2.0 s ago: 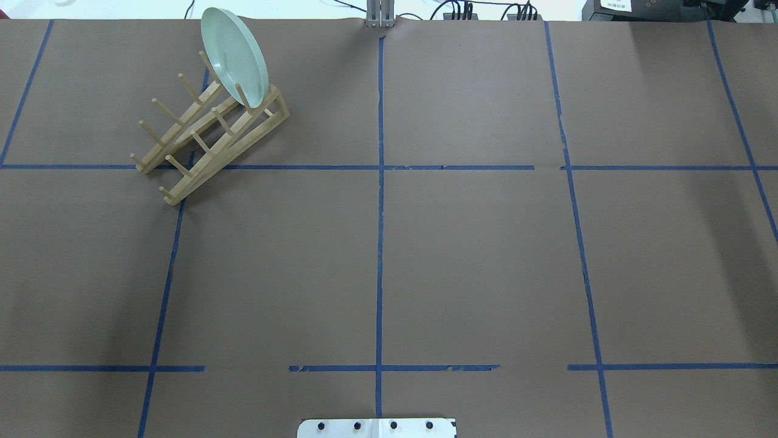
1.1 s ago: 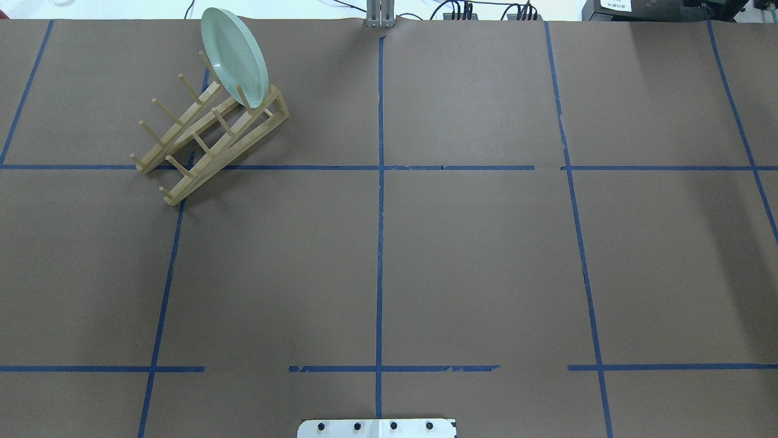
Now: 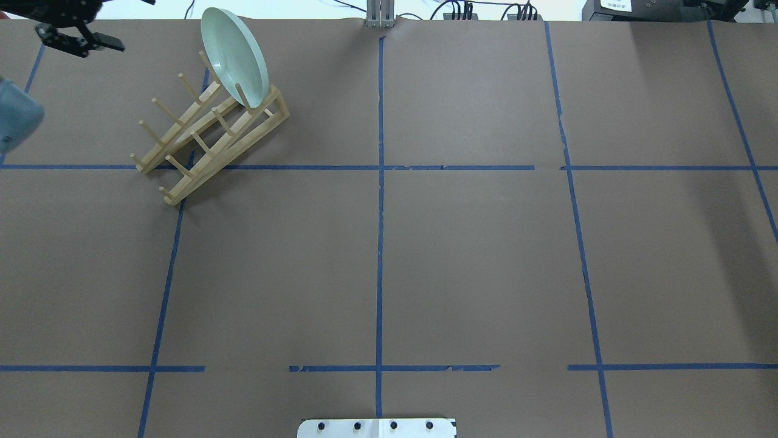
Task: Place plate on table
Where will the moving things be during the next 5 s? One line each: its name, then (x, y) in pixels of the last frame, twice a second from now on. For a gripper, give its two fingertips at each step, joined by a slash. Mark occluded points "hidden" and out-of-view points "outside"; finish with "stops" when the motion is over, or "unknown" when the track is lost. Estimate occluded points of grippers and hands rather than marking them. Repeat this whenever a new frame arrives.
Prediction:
pale green plate: (235, 57) (235, 57) (235, 57) (235, 57) (236, 58) (239, 50) (213, 34) (182, 16) (167, 24) (187, 116) (248, 264)
black robot gripper: outside (220, 2)/(203, 12) (230, 1)/(209, 15) (242, 2)/(221, 24) (240, 16)/(228, 27) (235, 10)/(222, 18) outside outside outside outside (295, 281)/(298, 288)

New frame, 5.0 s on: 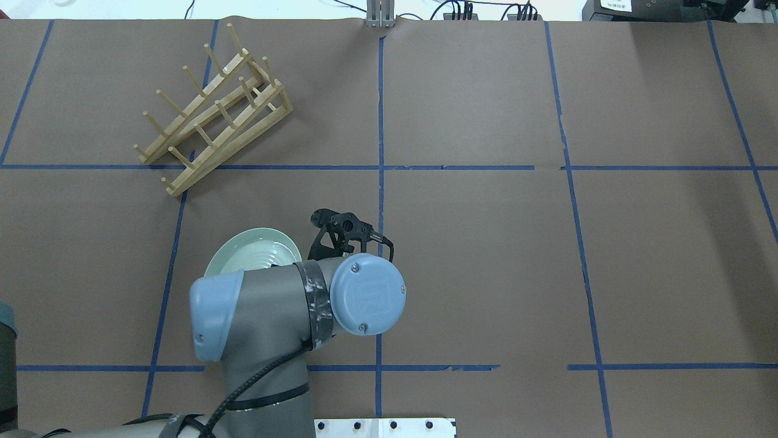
pale green plate: (254, 277) (273, 289) (296, 287) (310, 285) stops
black robot gripper: (295, 281)/(298, 288) (314, 296)/(316, 303) (336, 295)/(338, 303) (333, 245)/(339, 259) (289, 112)/(297, 129) outside outside outside outside outside outside

